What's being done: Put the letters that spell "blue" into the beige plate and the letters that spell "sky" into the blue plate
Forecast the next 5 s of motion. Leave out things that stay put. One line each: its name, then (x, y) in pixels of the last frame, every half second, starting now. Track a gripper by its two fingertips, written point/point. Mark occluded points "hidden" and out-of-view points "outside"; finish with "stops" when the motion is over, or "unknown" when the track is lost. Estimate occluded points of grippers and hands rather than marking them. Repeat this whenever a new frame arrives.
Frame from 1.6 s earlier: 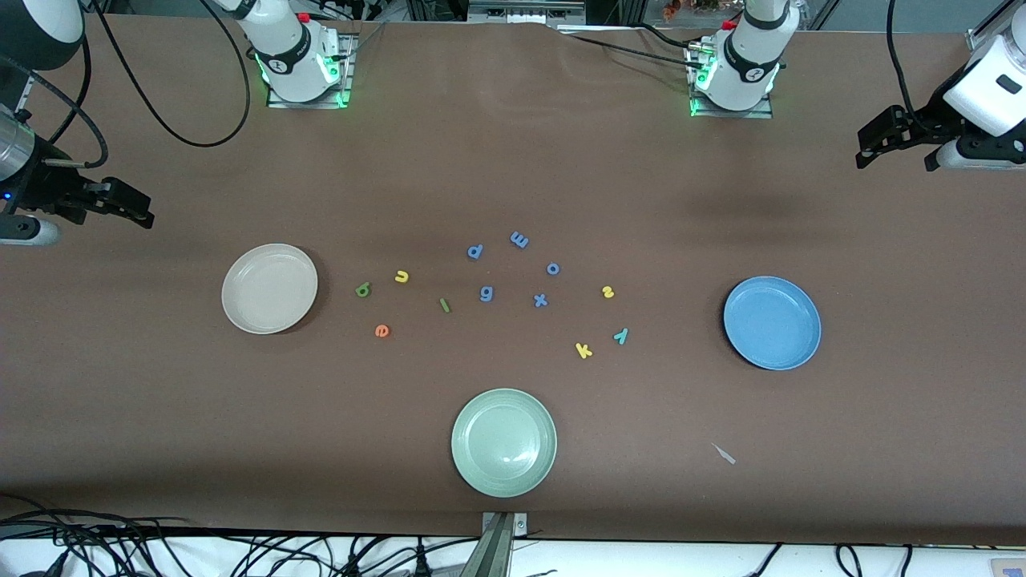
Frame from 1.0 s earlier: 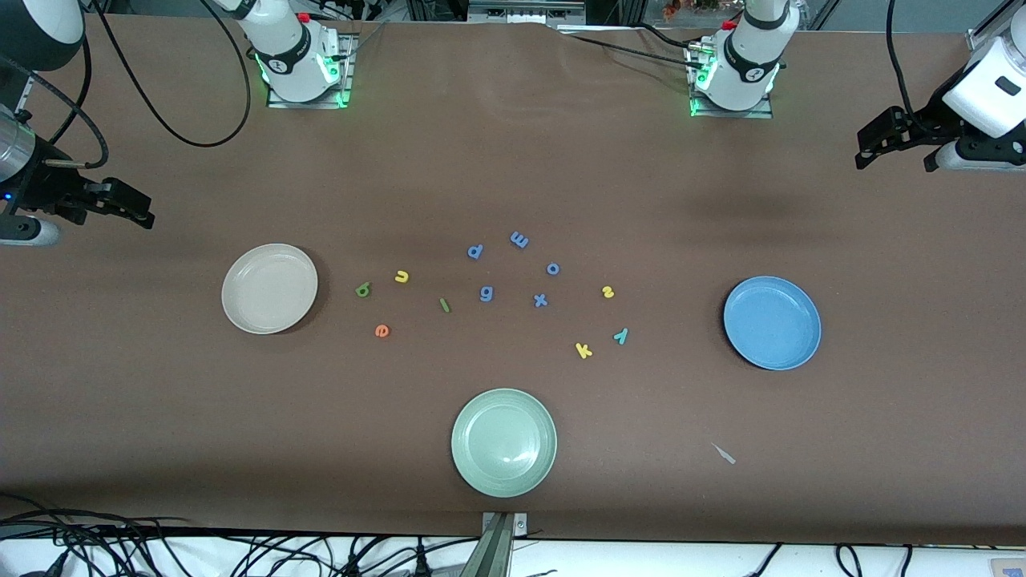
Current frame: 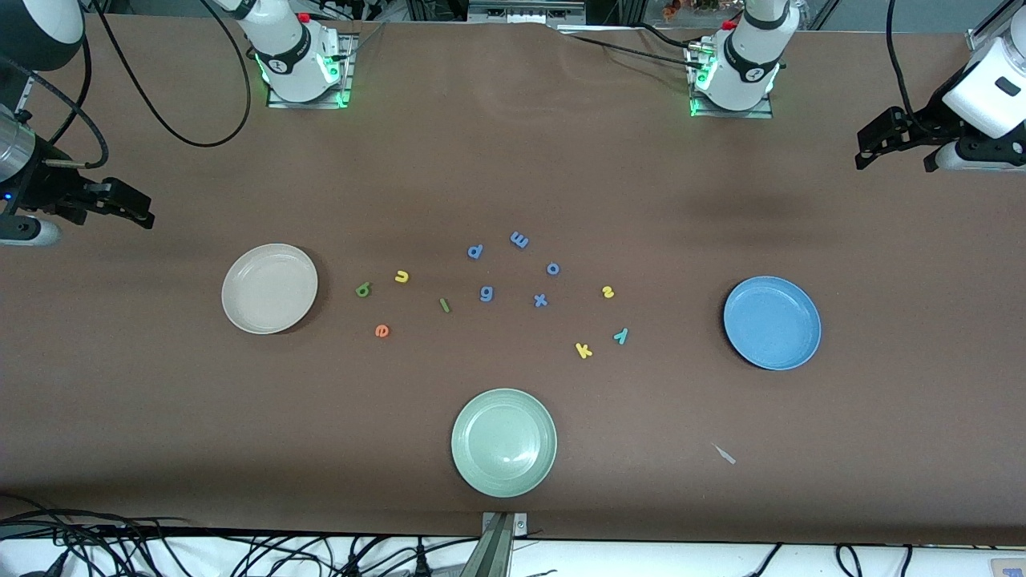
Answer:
robot's left gripper: (860, 163)/(923, 166) (860, 164)/(923, 166) (860, 164)/(923, 167) (860, 164)/(924, 167) (860, 164)/(924, 167) (860, 164)/(924, 167) (860, 164)/(923, 167) (860, 164)/(923, 167) (860, 164)/(923, 167) (849, 163)/(912, 167) (835, 178)/(898, 183)

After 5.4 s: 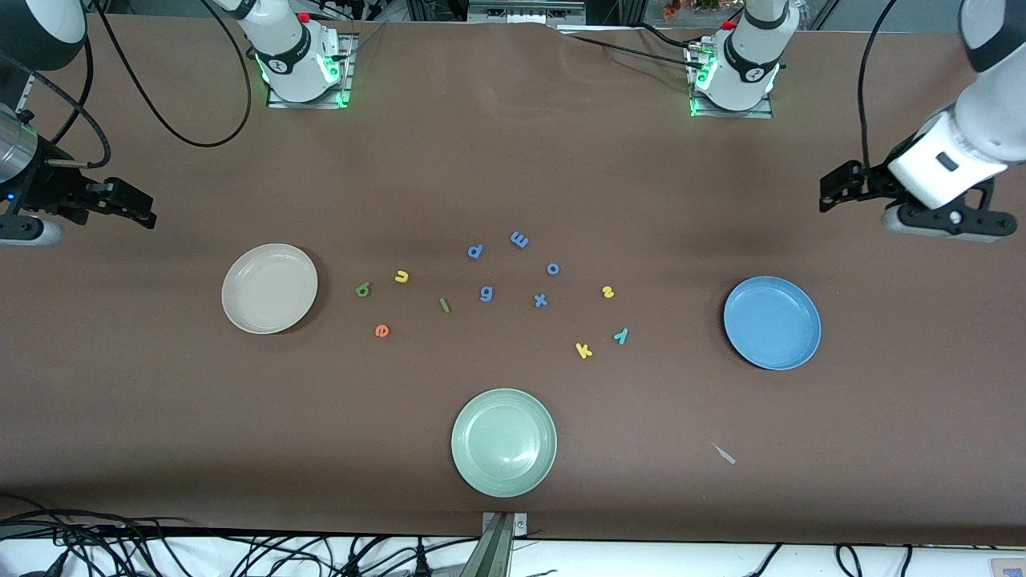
robot's left gripper: (822, 206)/(883, 213) (757, 251)/(812, 264) (681, 280)/(729, 297) (637, 288)/(678, 306) (596, 287)/(636, 302) (591, 288)/(623, 299) (600, 291)/(613, 295) (620, 302)/(634, 305) (730, 315)/(743, 320) (739, 310)/(764, 319) (705, 311)/(734, 323)
robot's right gripper: (90, 220)/(151, 224) (114, 227)/(175, 228) (211, 266)/(265, 261) (304, 302)/(350, 302) (330, 305)/(372, 308) (339, 293)/(380, 296) (344, 290)/(382, 292) (352, 289)/(376, 290) (357, 290)/(370, 291) (350, 293)/(364, 294) (292, 294)/(306, 293)

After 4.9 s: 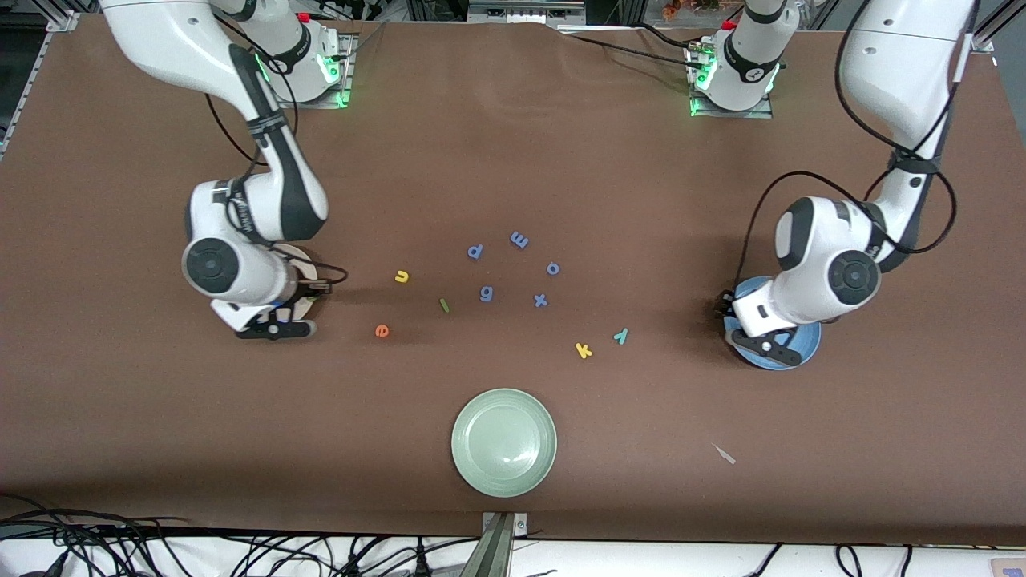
teal letter y: (620, 335) hidden hidden hidden hidden hidden hidden (778, 338) stops
robot's left gripper: (718, 313)/(747, 325) (604, 307)/(633, 315) (604, 326)/(633, 332) (603, 331)/(628, 337) (610, 335)/(621, 338) (660, 347)/(672, 350) (772, 332)/(784, 337) (761, 325)/(791, 340) (658, 321)/(689, 333) (585, 337)/(616, 343) (565, 346)/(595, 350)
robot's right gripper: (303, 293)/(317, 293) (248, 296)/(266, 294) (264, 302)/(308, 299) (324, 311)/(367, 314) (356, 323)/(397, 327) (358, 328)/(397, 332) (370, 330)/(391, 332) (378, 331)/(390, 332) (322, 315)/(334, 314) (287, 292)/(300, 290) (277, 291)/(310, 288)

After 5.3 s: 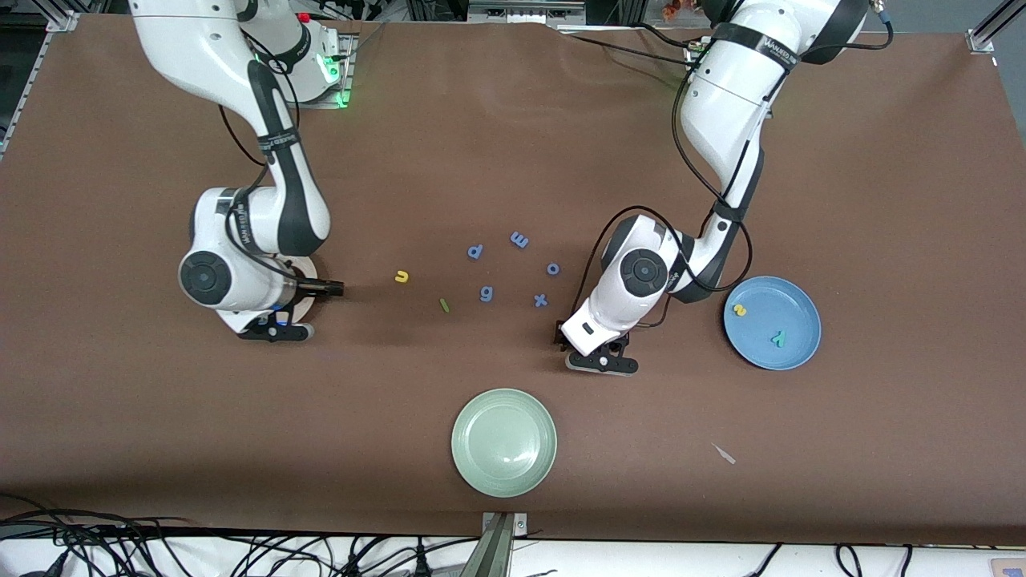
yellow letter u: (401, 276) (401, 276) hidden (401, 276) (401, 276) (400, 276) (383, 279) (332, 277) hidden (290, 287) hidden
robot's left gripper: (563, 345)/(593, 349) (574, 349)/(586, 351) (616, 358)/(627, 360) (753, 325)/(764, 329) (759, 308)/(786, 319) (791, 294)/(835, 309) (812, 237)/(865, 256) (868, 167)/(932, 184) (876, 157)/(943, 162) (856, 156)/(923, 162) (852, 156)/(920, 163)
robot's right gripper: (292, 289)/(334, 290) (344, 282)/(384, 293) (372, 269)/(409, 283) (380, 266)/(415, 279) (387, 268)/(413, 277) (397, 273)/(408, 277) (384, 275)/(394, 278) (307, 272)/(320, 273) (271, 270)/(288, 270) (290, 277)/(333, 279) (359, 289)/(402, 291)

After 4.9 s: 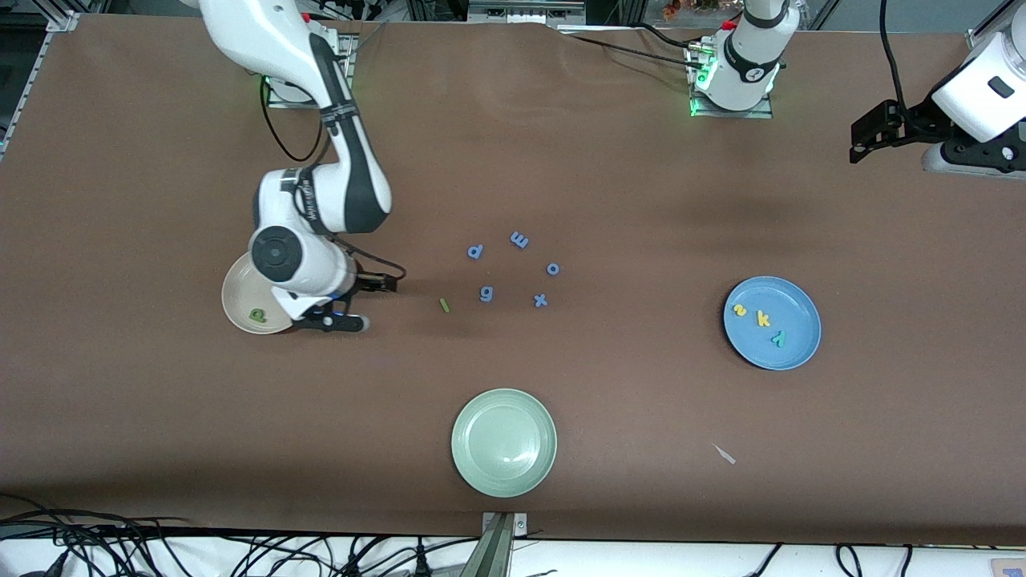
green letter l: (444, 305) (444, 305) (444, 305) (444, 305) (444, 305) (432, 305) (385, 306) hidden (276, 300) (276, 300) hidden
robot's left gripper: (854, 156)/(921, 163) (862, 167)/(930, 173) (865, 174)/(933, 179) stops
robot's right gripper: (344, 284)/(387, 287) (392, 298)/(435, 296) (417, 296)/(458, 291) (426, 299)/(463, 294) (440, 299)/(450, 297) (437, 302)/(441, 302) (359, 292)/(364, 291) (276, 284)/(282, 284) (253, 286)/(272, 283) (253, 291)/(297, 286) (276, 284)/(323, 283)

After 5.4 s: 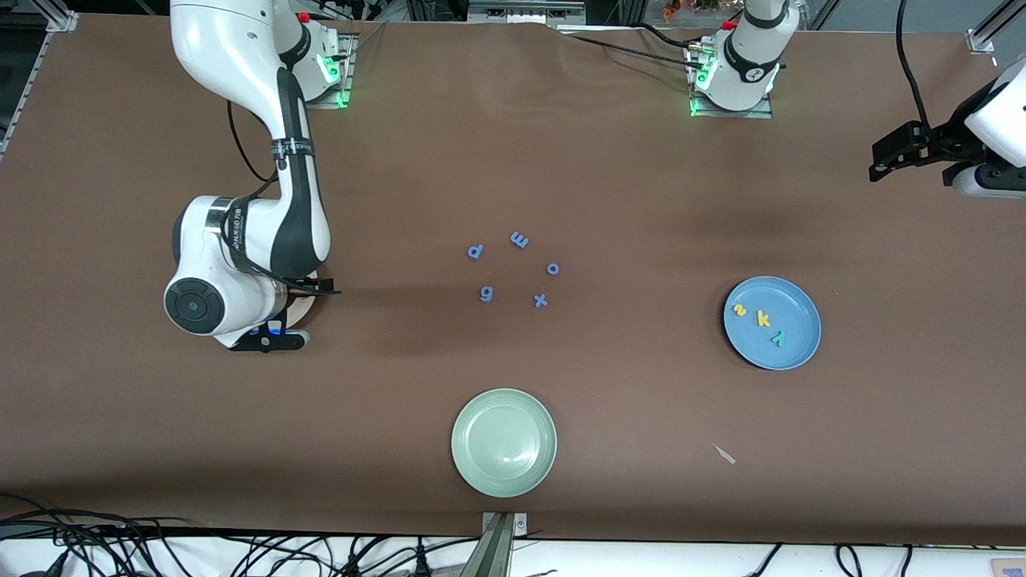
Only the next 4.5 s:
robot's right gripper: (277, 284)/(323, 284) (250, 284)/(298, 276) (208, 278)/(260, 270) (143, 239)/(202, 233) (94, 188)/(156, 186) (82, 186)/(144, 185) (77, 194)/(138, 195) stops

